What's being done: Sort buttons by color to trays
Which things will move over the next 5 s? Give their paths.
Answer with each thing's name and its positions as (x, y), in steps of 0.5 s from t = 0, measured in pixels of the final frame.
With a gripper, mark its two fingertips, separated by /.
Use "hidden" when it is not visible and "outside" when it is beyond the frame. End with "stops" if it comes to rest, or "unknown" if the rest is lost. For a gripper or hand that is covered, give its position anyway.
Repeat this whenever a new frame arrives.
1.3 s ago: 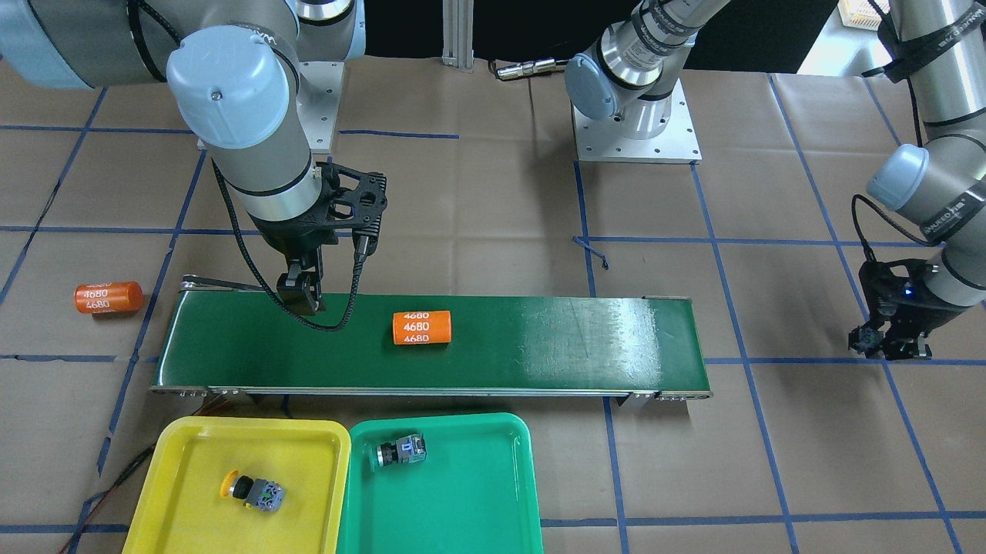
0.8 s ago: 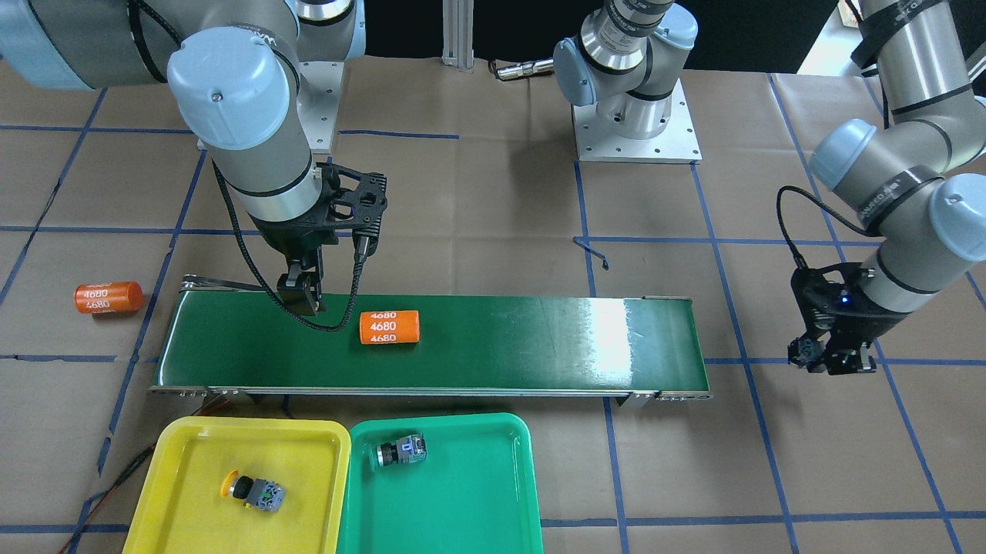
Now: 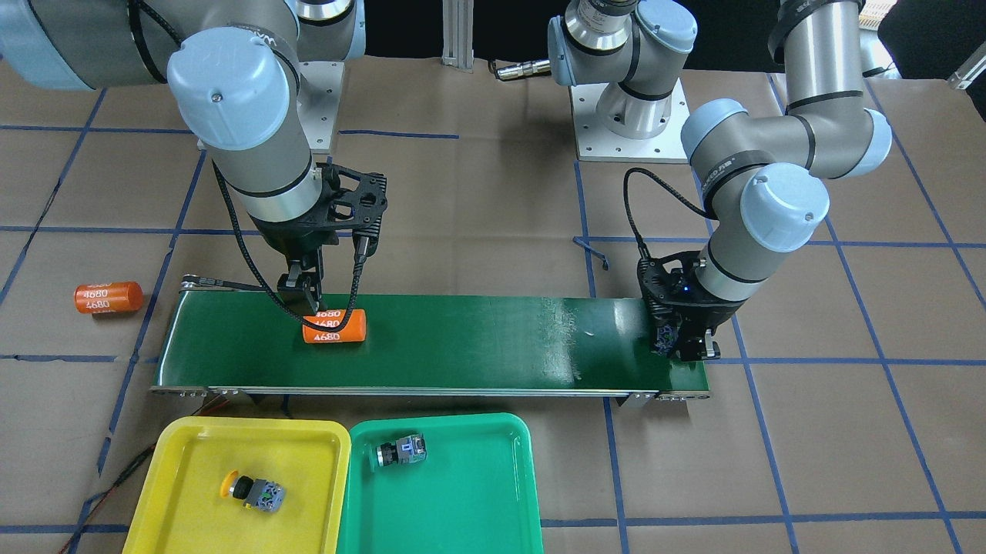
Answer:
orange cylinder marked 4680: (334, 326) (301, 326) (268, 325) (235, 324) (201, 323) (160, 331) (135, 336) (119, 339) (103, 341) stops
green-capped push button: (676, 337) (647, 339) (616, 340) (586, 340) (556, 340) (522, 340) (490, 340) (459, 339) (427, 339) (396, 345) (365, 353)
robot's left gripper: (672, 355)/(666, 331) (654, 353)/(645, 320) (671, 337)/(639, 288) (700, 266)/(643, 223) (728, 234)/(652, 209) (741, 220)/(662, 209) (739, 201)/(661, 191) stops
robot's right gripper: (332, 245)/(320, 306) (332, 245)/(320, 306) (332, 245)/(319, 306) (332, 245)/(320, 306) (333, 245)/(321, 306) (337, 247)/(325, 308) (381, 271)/(367, 329) (444, 297)/(434, 351) (439, 309)/(431, 362) (404, 323)/(393, 372) (375, 340)/(369, 363)

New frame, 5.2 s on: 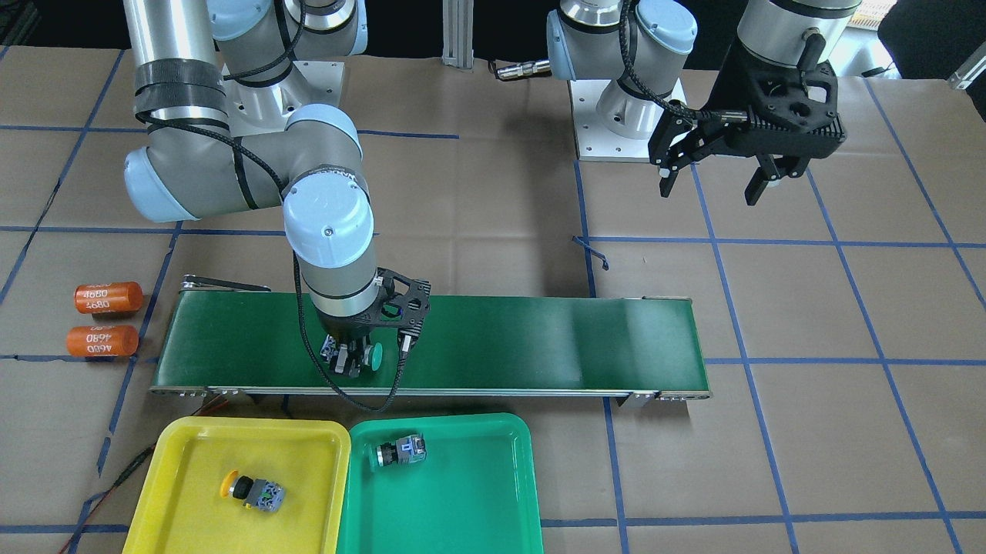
green-capped push button: (353, 356) (375, 429) (392, 480) (402, 506) stops
robot's right gripper: (365, 346)/(358, 369) (377, 408)/(373, 435) (425, 470)/(426, 511) (425, 449)/(422, 522) (375, 346)/(329, 410) (300, 221)/(220, 254) (274, 144)/(188, 149) (275, 140)/(194, 142) (253, 163)/(170, 163) (262, 165)/(181, 163) (274, 161)/(192, 161)

